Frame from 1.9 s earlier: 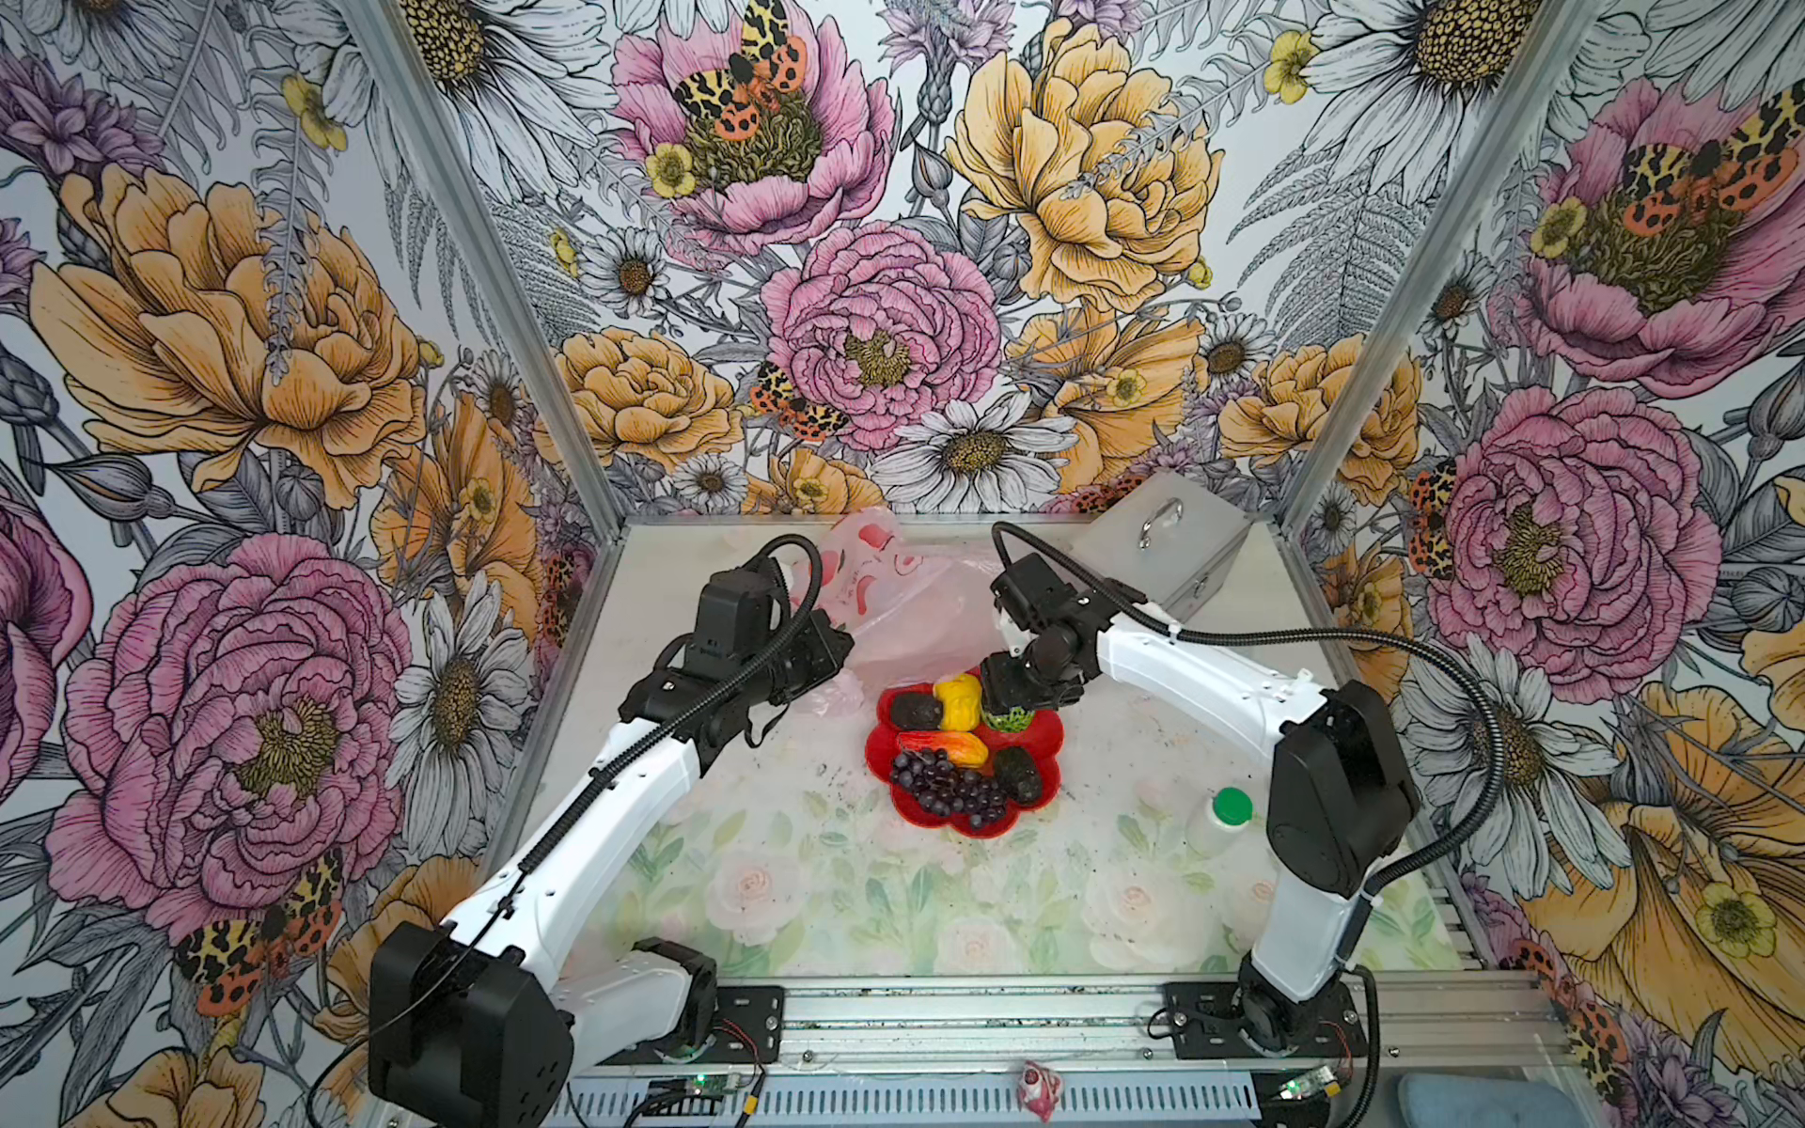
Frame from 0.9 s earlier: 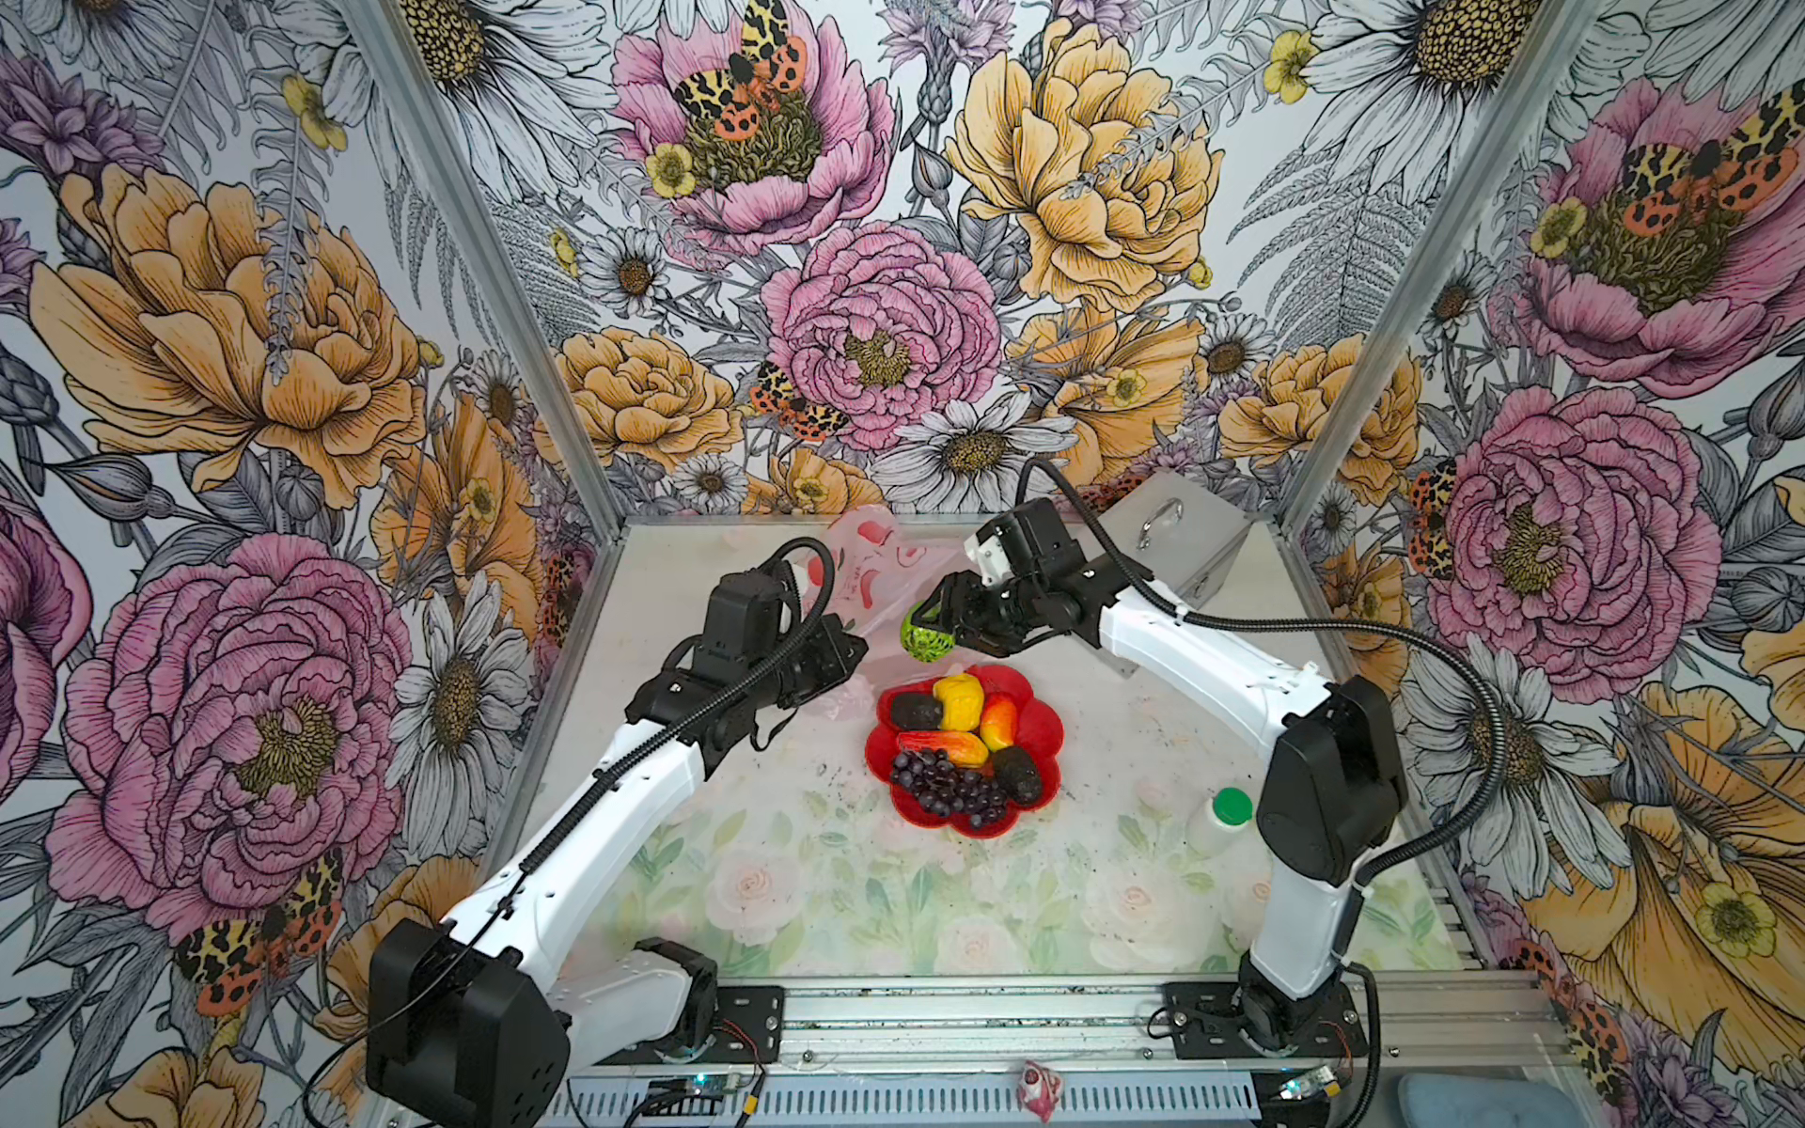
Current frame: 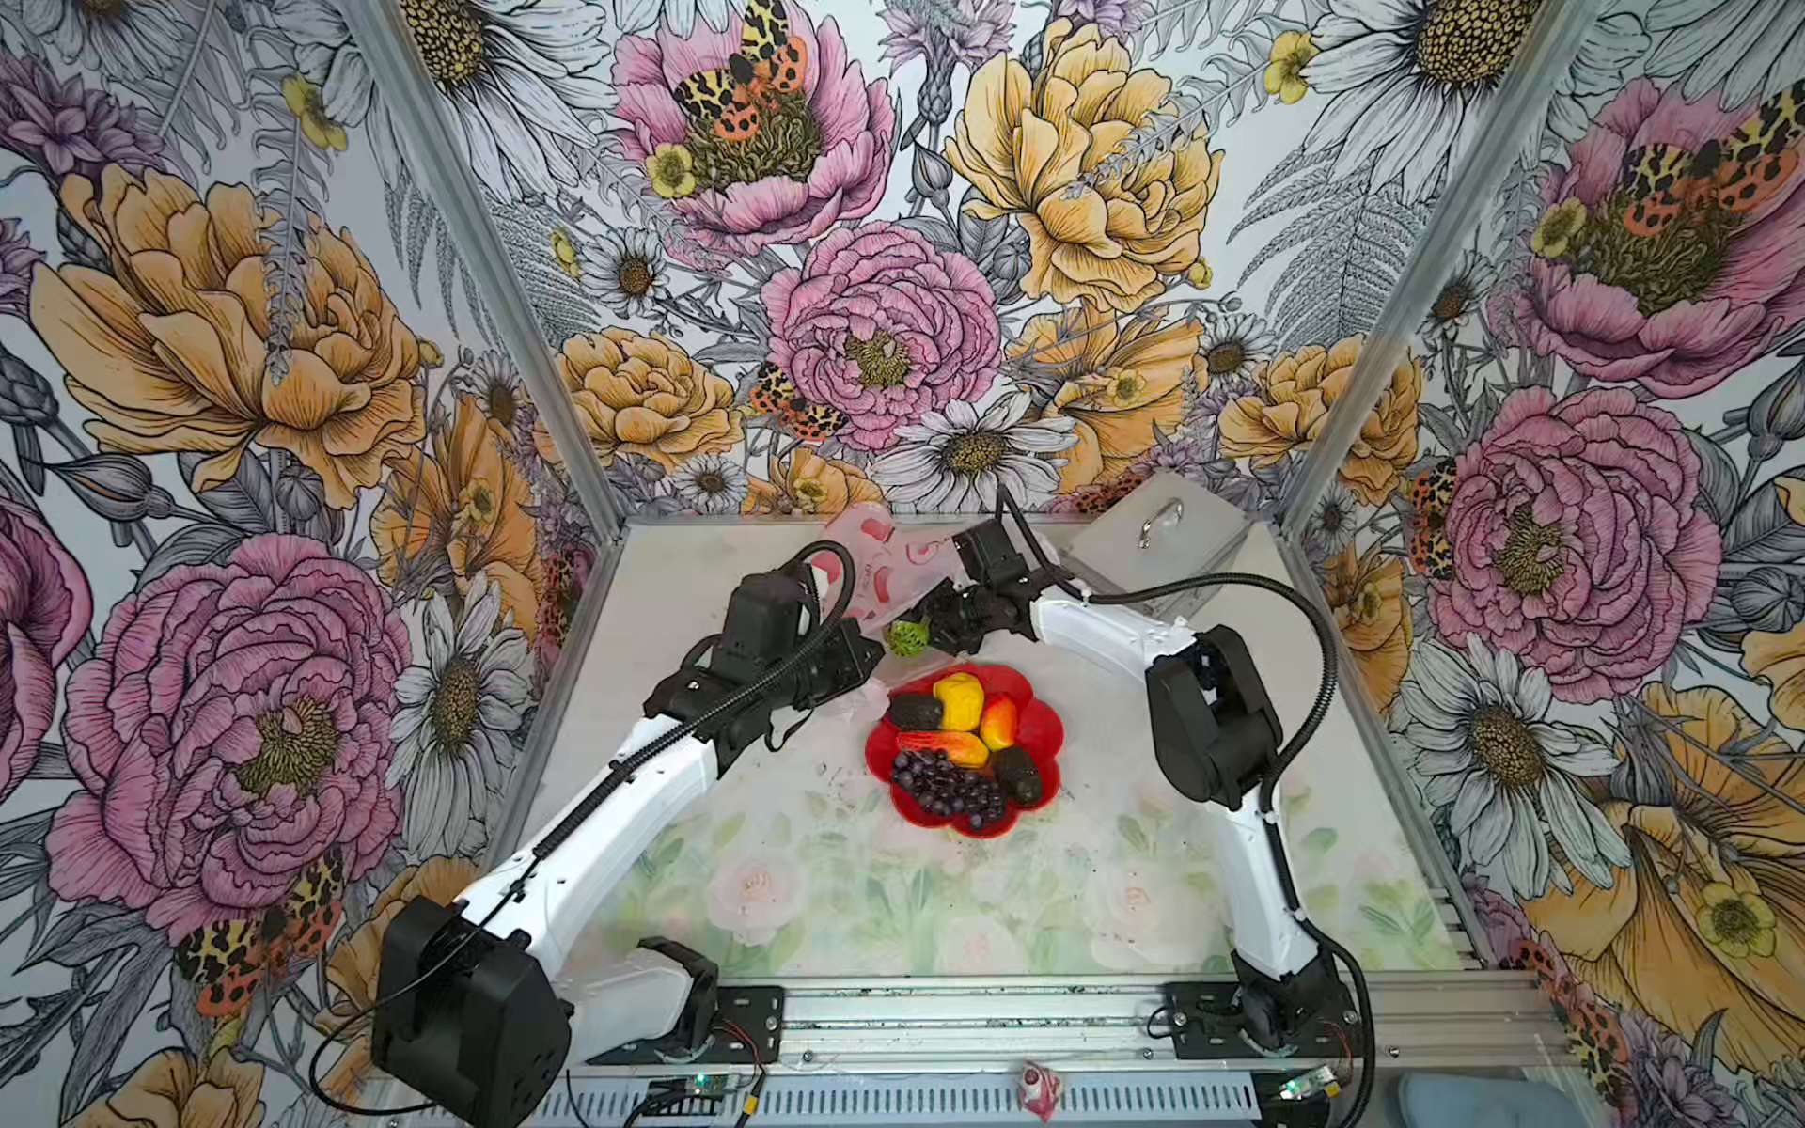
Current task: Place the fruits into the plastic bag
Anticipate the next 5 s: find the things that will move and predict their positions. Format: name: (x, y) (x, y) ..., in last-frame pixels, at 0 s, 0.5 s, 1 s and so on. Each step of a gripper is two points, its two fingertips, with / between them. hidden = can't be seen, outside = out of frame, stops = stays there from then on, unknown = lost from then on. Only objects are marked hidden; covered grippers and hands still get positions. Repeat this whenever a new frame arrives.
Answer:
green fruit: (905, 637) (880, 619) (849, 612) (849, 618) (849, 624) (849, 628) (848, 624) (846, 631) stops
robot's left gripper: (881, 651)/(882, 650) (862, 637)/(862, 637) (850, 631)/(851, 631) stops
robot's right gripper: (898, 614)/(925, 638) (883, 584)/(913, 614) (869, 567)/(909, 608) (870, 565)/(911, 605) (867, 555)/(907, 593) (895, 636)/(932, 665) (964, 749)/(1025, 754) (1001, 762)/(1068, 749) (1007, 768)/(1071, 747) (996, 780)/(1045, 761) (1002, 778)/(1031, 768)

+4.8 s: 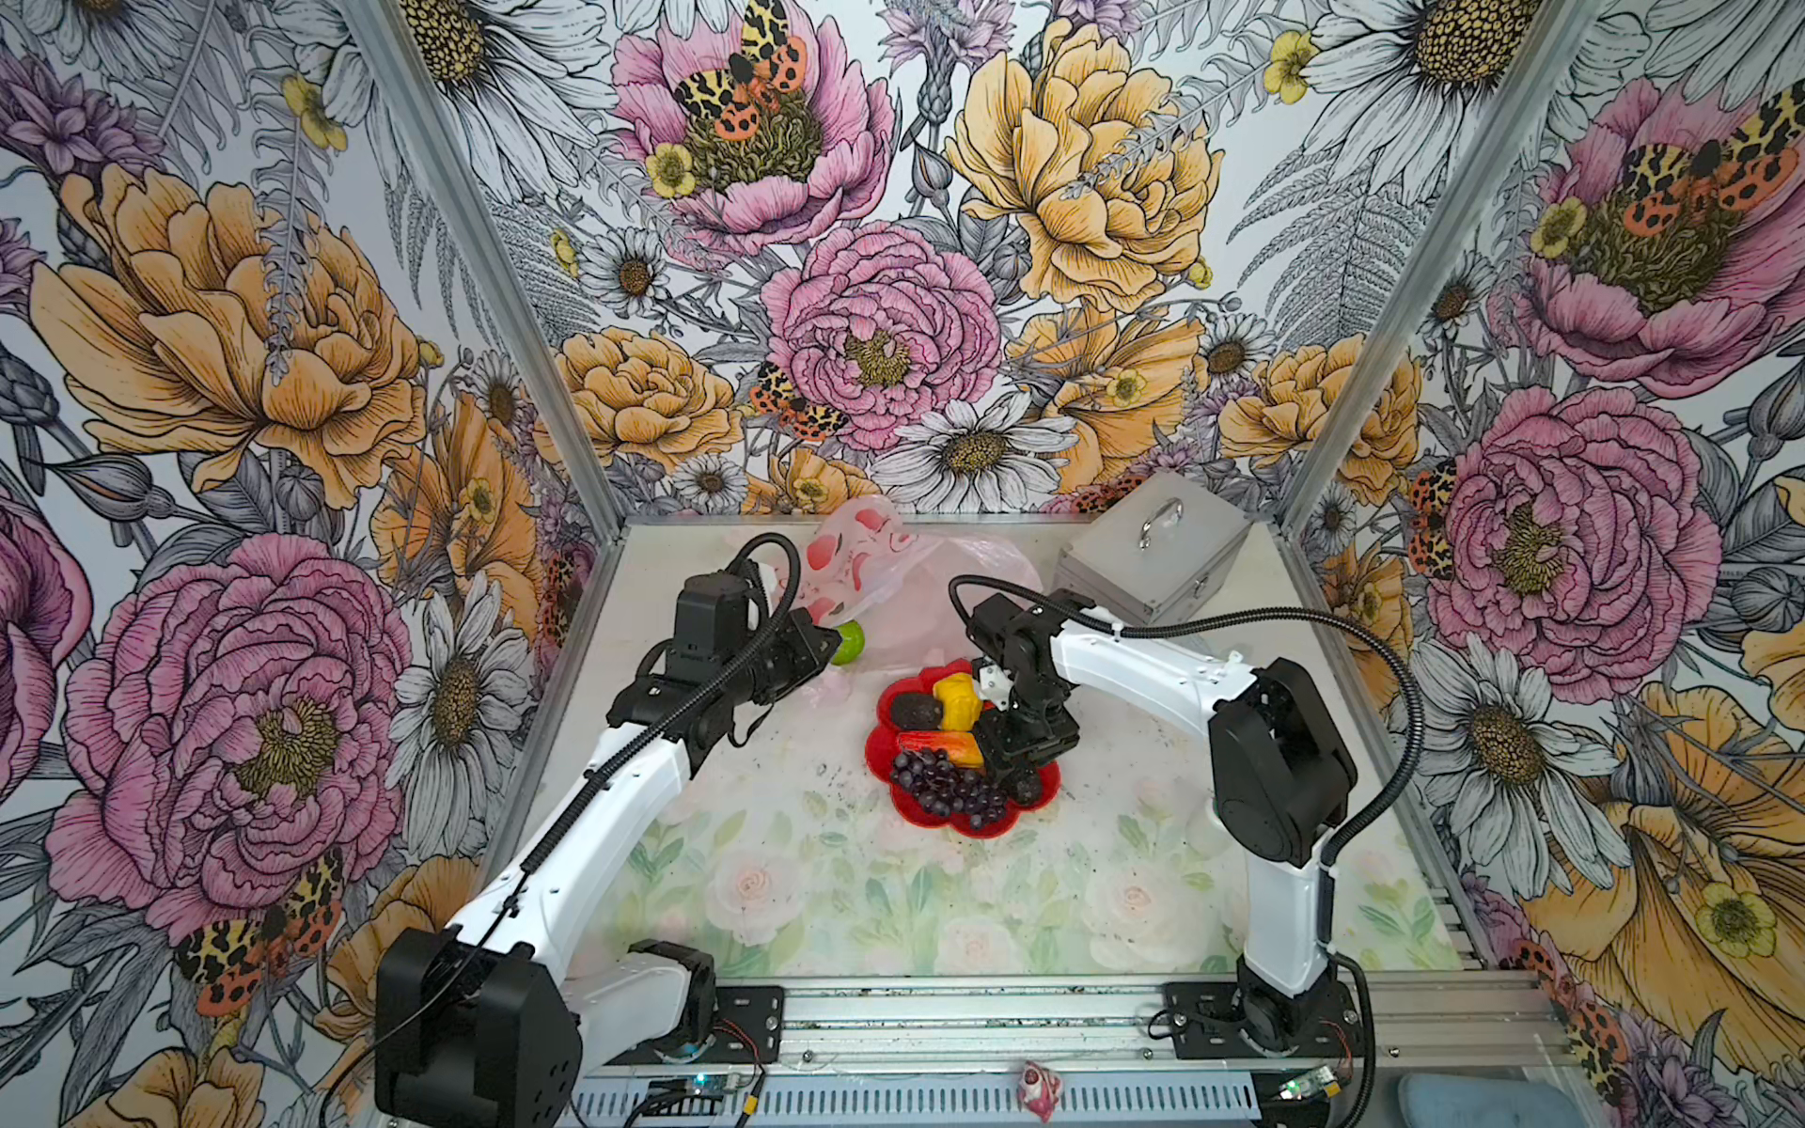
dark avocado: (1015, 770) (1012, 770) (1024, 730) (962, 644) (915, 607) (895, 622) (883, 629) stops
robot's right gripper: (994, 779)/(1037, 764) (1004, 774)/(1029, 765) (1018, 729)/(1044, 729) (959, 630)/(978, 643) (912, 595)/(929, 610) (895, 607)/(915, 623) (882, 576)/(909, 601) (898, 599)/(930, 621) (938, 662)/(982, 679) (931, 699)/(975, 710) (915, 701)/(955, 711)

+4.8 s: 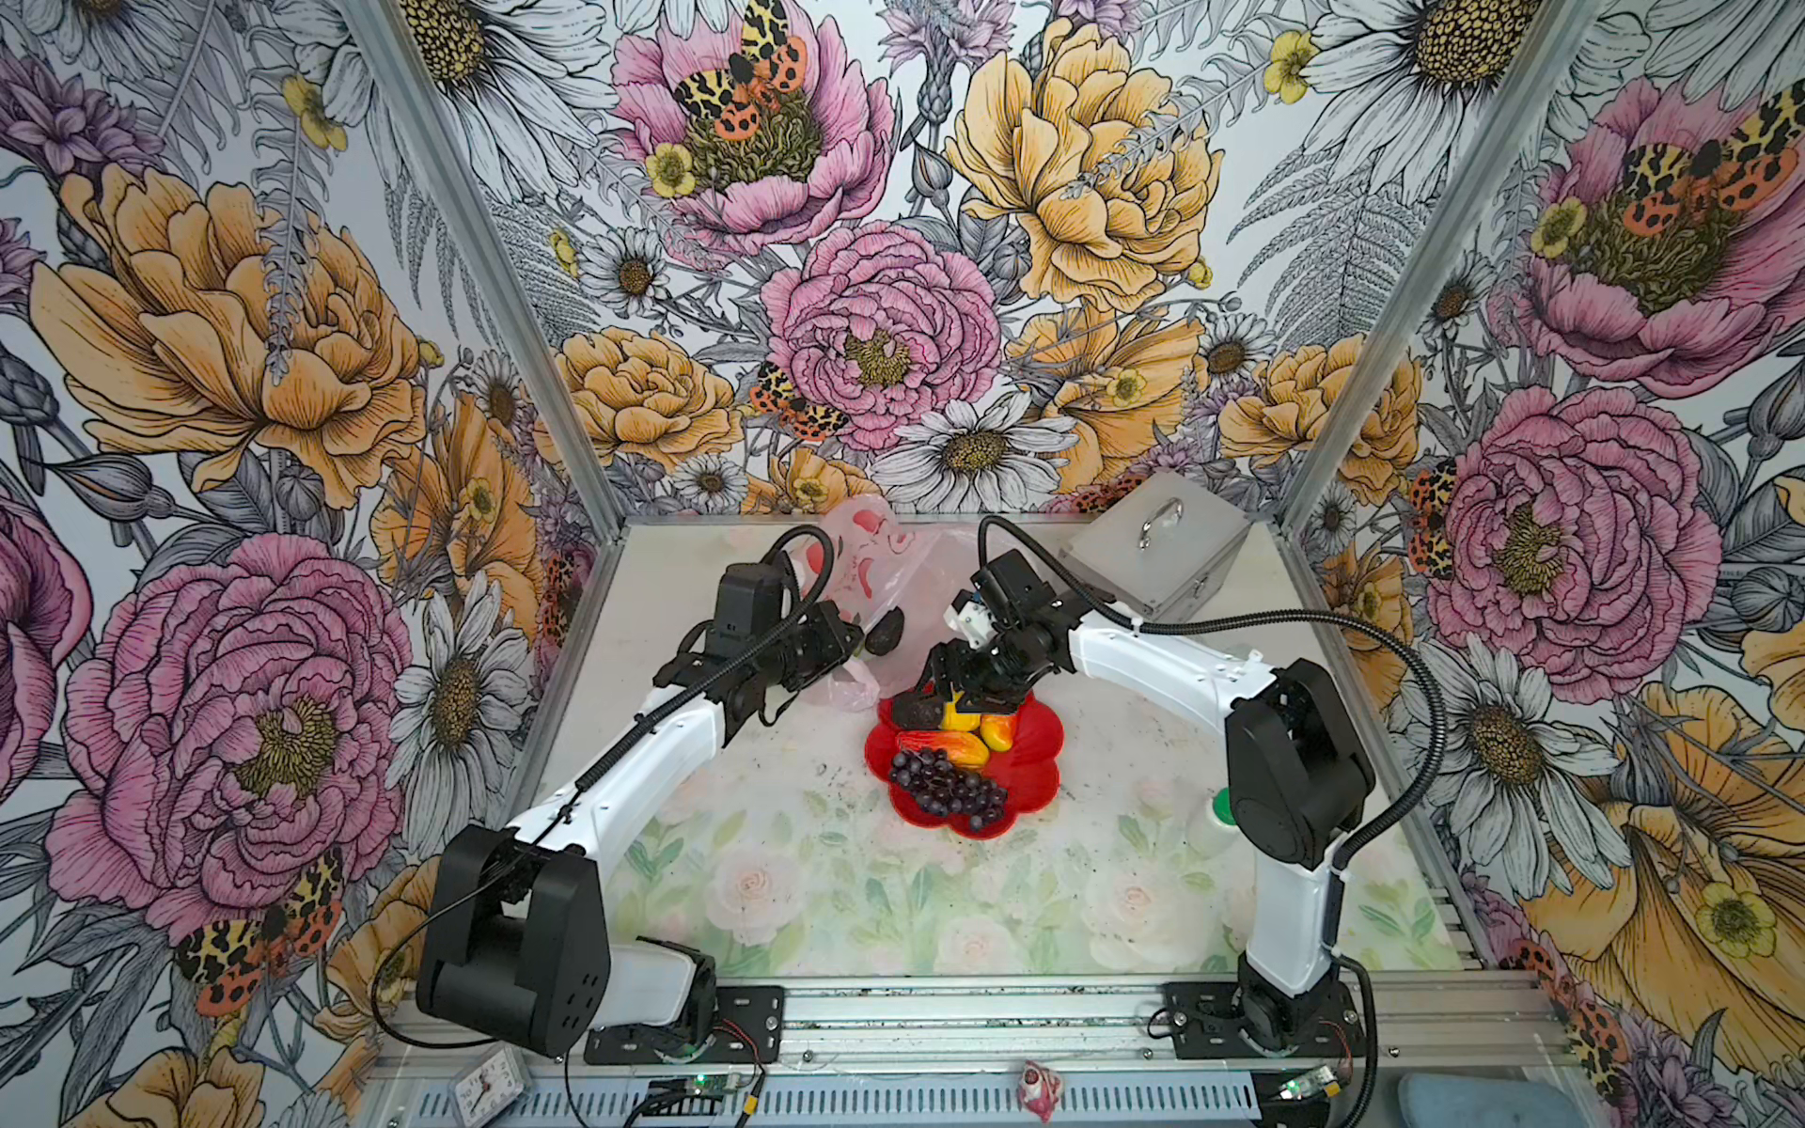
dark avocado: (917, 711) (917, 711) (917, 711) (922, 709) (933, 692) (933, 647) (925, 595) (925, 589) (928, 603) stops
robot's right gripper: (914, 699)/(957, 709) (915, 704)/(953, 713) (909, 710)/(939, 717) (918, 708)/(931, 711) (933, 694)/(950, 697) (937, 642)/(953, 646) (907, 599)/(923, 603) (888, 583)/(930, 596) (894, 612)/(940, 619) (934, 656)/(980, 659) (951, 669)/(1007, 673)

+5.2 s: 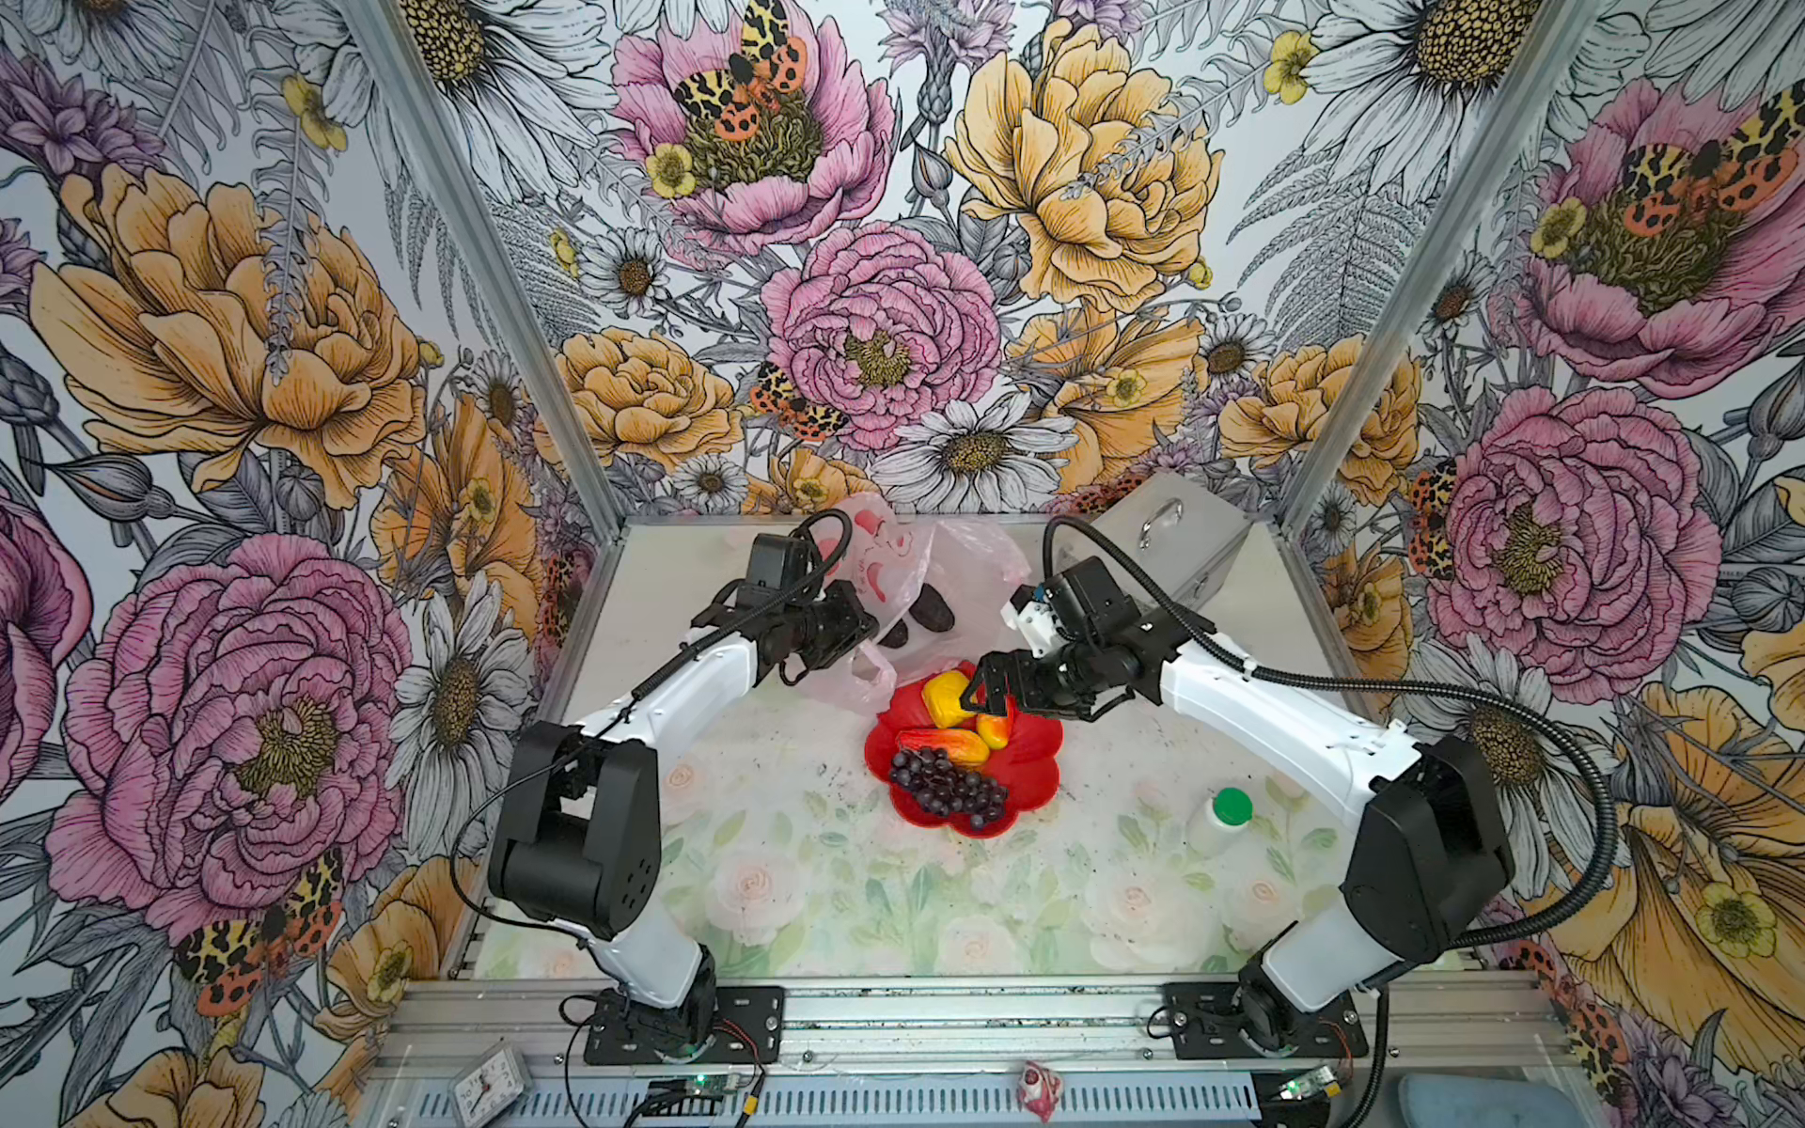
robot's right gripper: (962, 705)/(1021, 708) (970, 749)/(1036, 744) (971, 743)/(1039, 737) (952, 727)/(1016, 722) (959, 716)/(1014, 714) (977, 706)/(1030, 708) (983, 722)/(1027, 723) (976, 723)/(1020, 722) (977, 726)/(1011, 723) stops

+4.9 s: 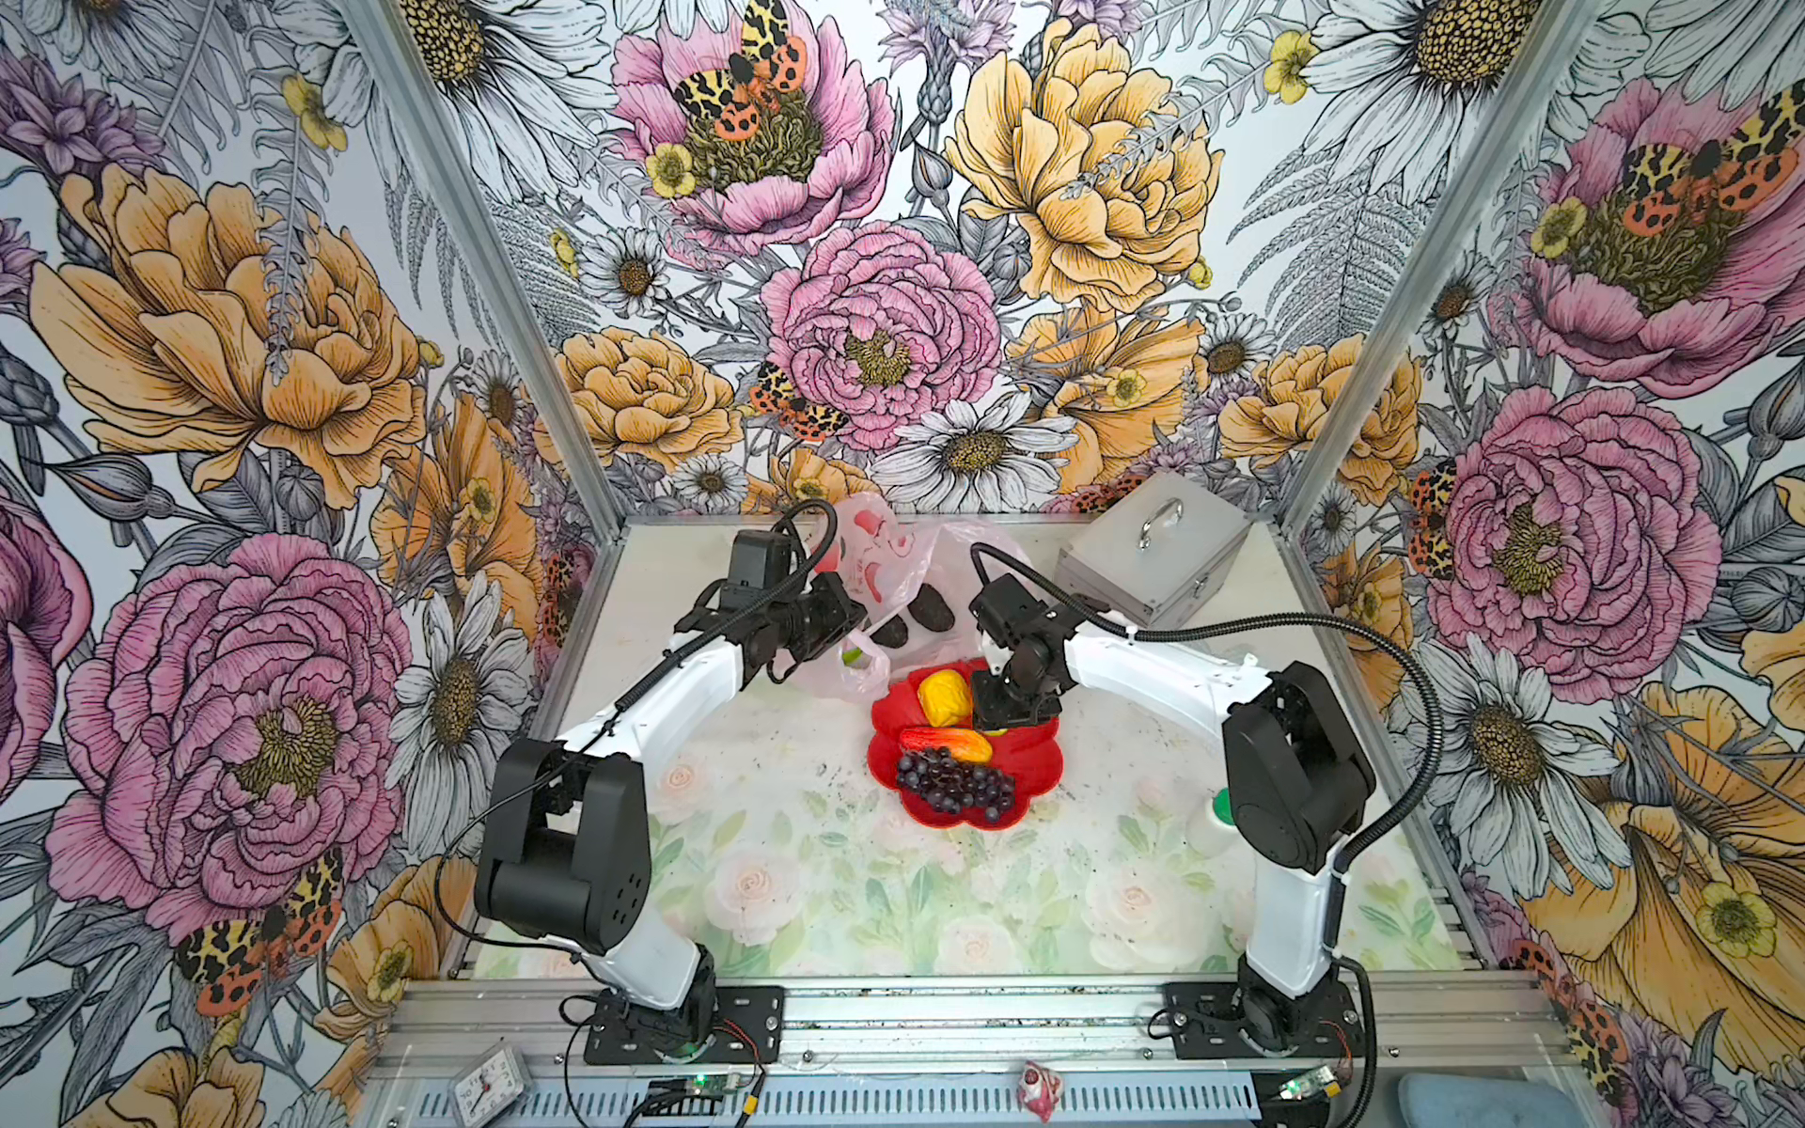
green fruit: (854, 651) (854, 651) (854, 646) (843, 629) (843, 628) (843, 619) (843, 609) (842, 608) (837, 619) (833, 629) (831, 633)
red-orange mango: (993, 708) (987, 708) (967, 691) (922, 609) (895, 602) stops
robot's left gripper: (864, 611)/(865, 611) (864, 610)/(865, 610) (862, 604)/(863, 603) (867, 588)/(868, 587) (876, 598)/(876, 598) (870, 592)/(870, 592) (849, 580)/(849, 579) (830, 587)/(831, 586) (814, 597)/(815, 596) (810, 620)/(811, 619) (810, 627)/(810, 626)
robot's right gripper: (977, 726)/(1004, 723) (964, 728)/(991, 726) (951, 714)/(977, 713) (907, 626)/(930, 631) (870, 590)/(890, 600) (854, 568)/(879, 590) (852, 562)/(888, 590) (857, 598)/(909, 616) (938, 675)/(994, 676) (937, 717)/(994, 712) (923, 699)/(971, 691)

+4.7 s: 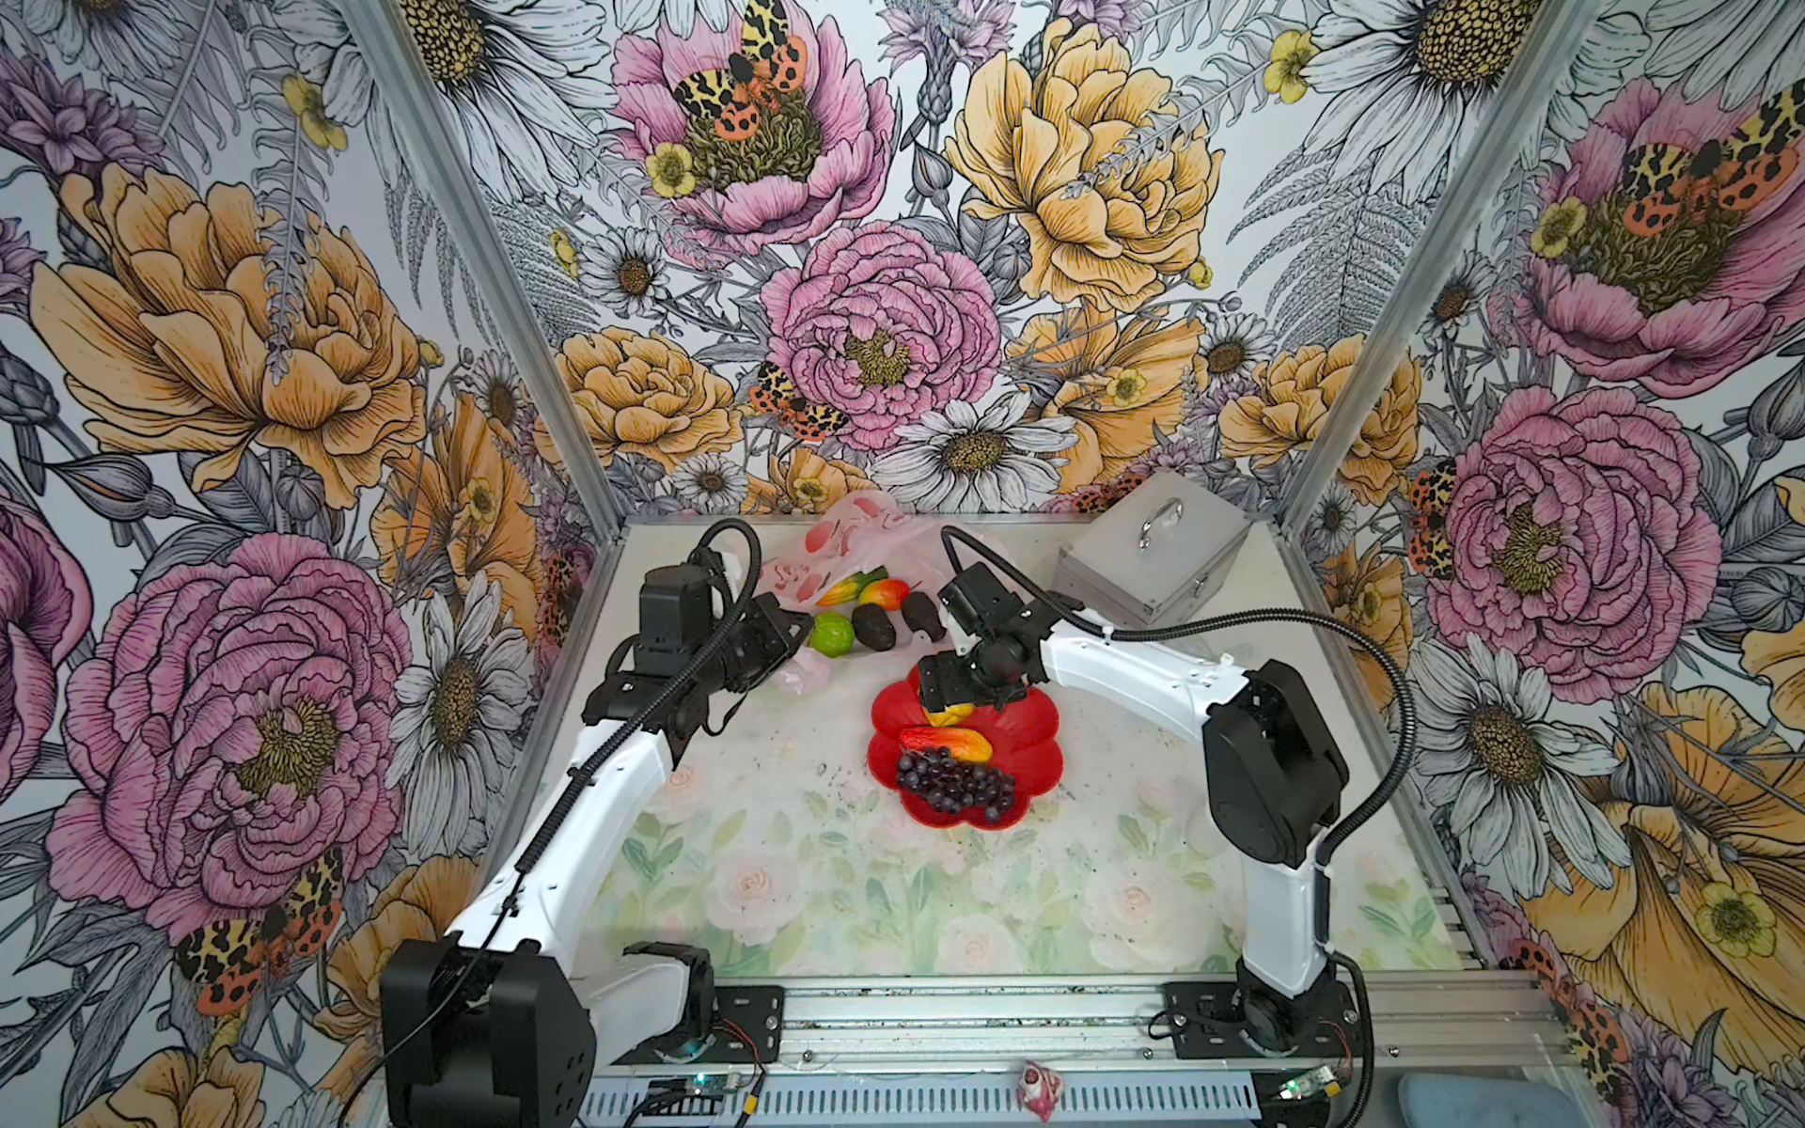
yellow fruit: (945, 697) (945, 697) (958, 686) (944, 649) (911, 598) (855, 608) (829, 612) hidden (807, 609) stops
robot's left gripper: (810, 621)/(811, 621) (809, 630)/(810, 629) (809, 631)/(810, 630) (813, 633)/(814, 632) (818, 641)/(818, 640) (828, 643)/(829, 642) (838, 643)/(838, 643) (840, 644)/(841, 644) (827, 637)/(827, 637) (803, 634)/(803, 633) (787, 650)/(788, 649)
robot's right gripper: (923, 700)/(979, 693) (928, 701)/(967, 694) (937, 690)/(973, 687) (955, 658)/(978, 679) (912, 586)/(922, 616) (848, 569)/(855, 600) (808, 579)/(816, 608) (773, 562)/(789, 603) (768, 584)/(798, 627) (793, 593)/(831, 632) (840, 621)/(887, 652)

